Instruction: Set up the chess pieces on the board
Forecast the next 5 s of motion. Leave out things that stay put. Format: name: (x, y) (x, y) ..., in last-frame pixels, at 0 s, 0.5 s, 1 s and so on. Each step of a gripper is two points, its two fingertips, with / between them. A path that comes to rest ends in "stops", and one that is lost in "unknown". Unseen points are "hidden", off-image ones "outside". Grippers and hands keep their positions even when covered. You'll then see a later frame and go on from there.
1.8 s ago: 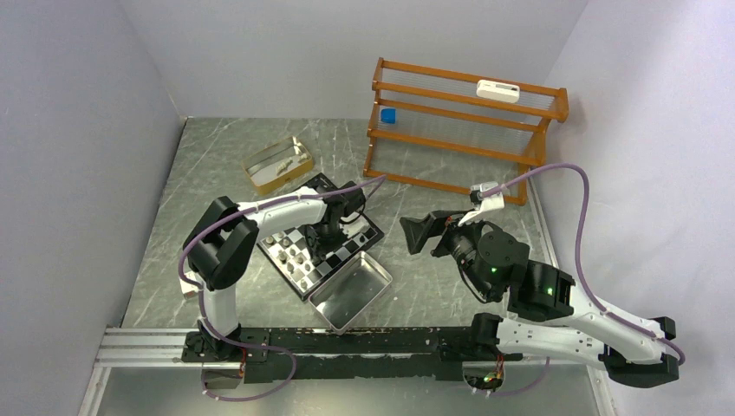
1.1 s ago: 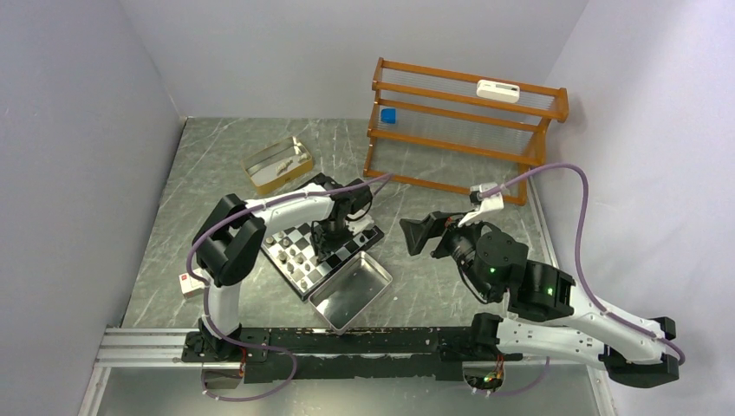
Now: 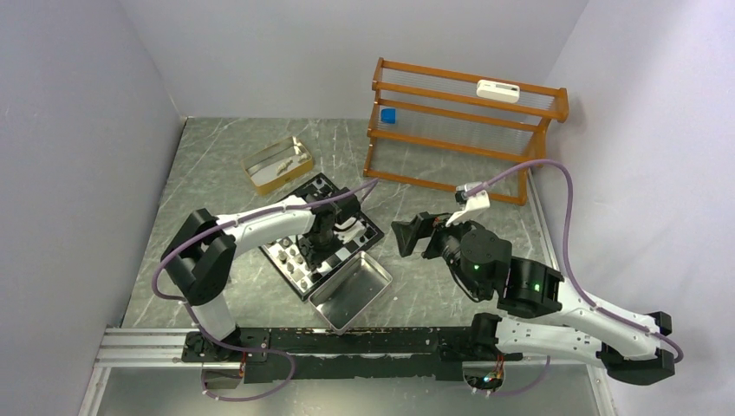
robot's left gripper: (314, 269)/(314, 269) (314, 272)/(315, 272) (316, 274)/(317, 275) (315, 273)/(316, 274) (314, 273)/(315, 274) (313, 273)/(315, 274) (312, 272)/(315, 275) (311, 271)/(315, 274) (320, 253)/(328, 260) (307, 169)/(339, 184) (259, 138)/(286, 139)

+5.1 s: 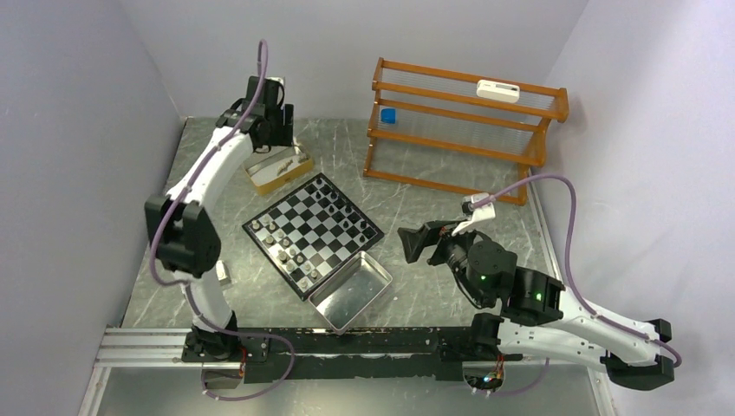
tall white chess piece: (285, 167) (285, 167) (285, 167) (285, 167) (284, 167) (283, 168) hidden (300, 155) (328, 181) (340, 195) (345, 204)
robot's left gripper: (263, 138)/(286, 140) (262, 150)/(276, 154) (277, 158)/(287, 161) (280, 164)/(287, 167) (281, 165)/(285, 167) (279, 161)/(282, 162) (280, 142)/(283, 143) (294, 162)/(297, 163) (325, 191)/(328, 193) (336, 202)/(337, 205) (339, 208)/(340, 211)
robot's right gripper: (400, 227)/(434, 221) (378, 222)/(415, 212) (365, 215)/(403, 204) (366, 213)/(404, 201) (367, 210)/(405, 198) (365, 210)/(403, 198) (354, 211)/(391, 199) (356, 194)/(389, 190) (368, 177)/(387, 176) (354, 190)/(365, 190) (348, 192)/(357, 192)

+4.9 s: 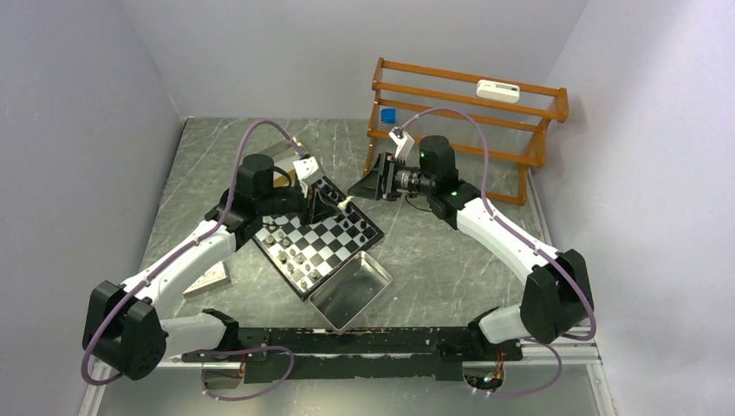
robot's left gripper: (339, 207)/(340, 211) (340, 209)/(341, 213) (340, 210)/(341, 213) (339, 209)/(341, 213) (327, 200)/(329, 203) (287, 191)/(290, 192) (225, 144)/(230, 144) (217, 153)/(222, 154) (204, 151)/(209, 152) stops
robot's right gripper: (348, 191)/(357, 192) (347, 192)/(353, 192) (347, 196)/(352, 196) (350, 199)/(351, 199) (356, 192)/(358, 192) (350, 191)/(352, 191) (302, 217)/(305, 216) (269, 240)/(272, 237) stops

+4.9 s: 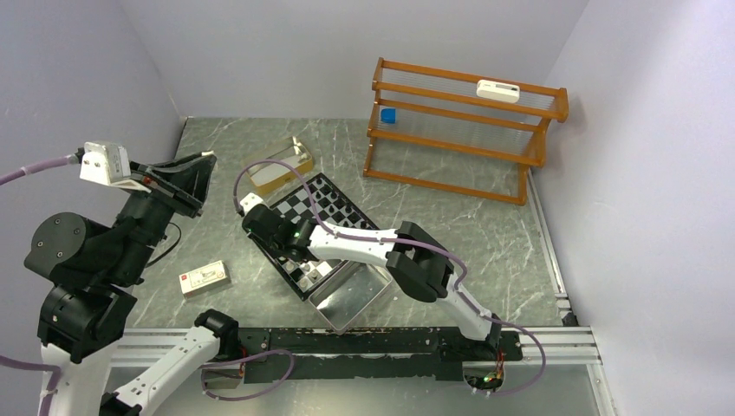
robot's left gripper: (207, 151)/(212, 152) (209, 152)/(214, 153) (209, 152)/(214, 153) (221, 157)/(225, 158) (266, 164)/(270, 165) (292, 198)/(295, 199) (295, 230)/(298, 232) (306, 233)/(309, 234) (306, 233)/(309, 235) (307, 229)/(313, 233) (309, 224)/(317, 229)
robot's right gripper: (270, 245)/(273, 242) (270, 246)/(273, 243) (268, 249)/(276, 241) (259, 232)/(274, 220) (312, 203)/(330, 194) (339, 232)/(354, 223) (362, 238)/(378, 228) (375, 238)/(391, 229) stops

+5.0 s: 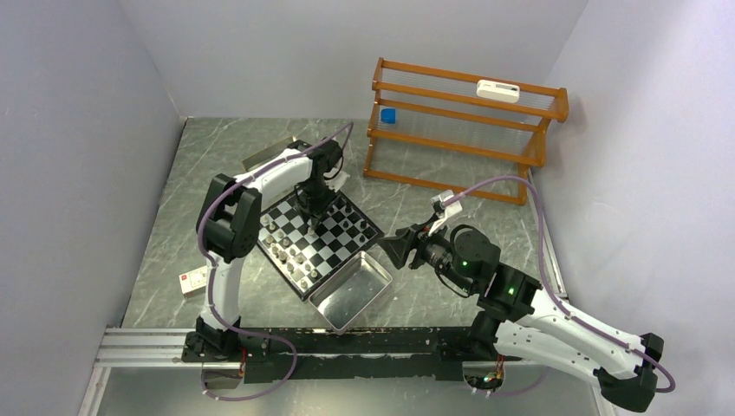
robot's left gripper: (309, 224)/(317, 229) (304, 226)/(311, 231) (309, 227)/(310, 228) (303, 218)/(304, 219) (261, 219)/(261, 219) (259, 228)/(260, 229) (261, 229)/(261, 229) (262, 230)/(262, 231) (261, 230)/(266, 231) (263, 189)/(271, 191) (259, 156)/(266, 156)

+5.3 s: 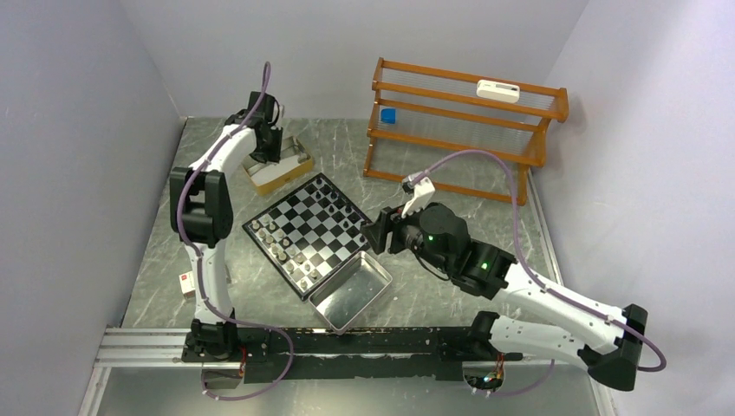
robot's left gripper: (268, 162)/(276, 163) (274, 163)/(283, 164) (267, 169)/(277, 172) (264, 169)/(275, 171) (264, 177)/(276, 178) (266, 173)/(276, 174) (267, 167)/(277, 167) (260, 167)/(272, 168) (261, 172)/(272, 172) (268, 171)/(272, 171) (275, 158)/(283, 158)
robot's right gripper: (362, 227)/(381, 219) (342, 221)/(361, 212) (333, 221)/(352, 210) (335, 219)/(355, 207) (335, 218)/(356, 206) (336, 217)/(357, 205) (337, 215)/(358, 203) (335, 217)/(355, 205) (327, 205)/(349, 193) stops

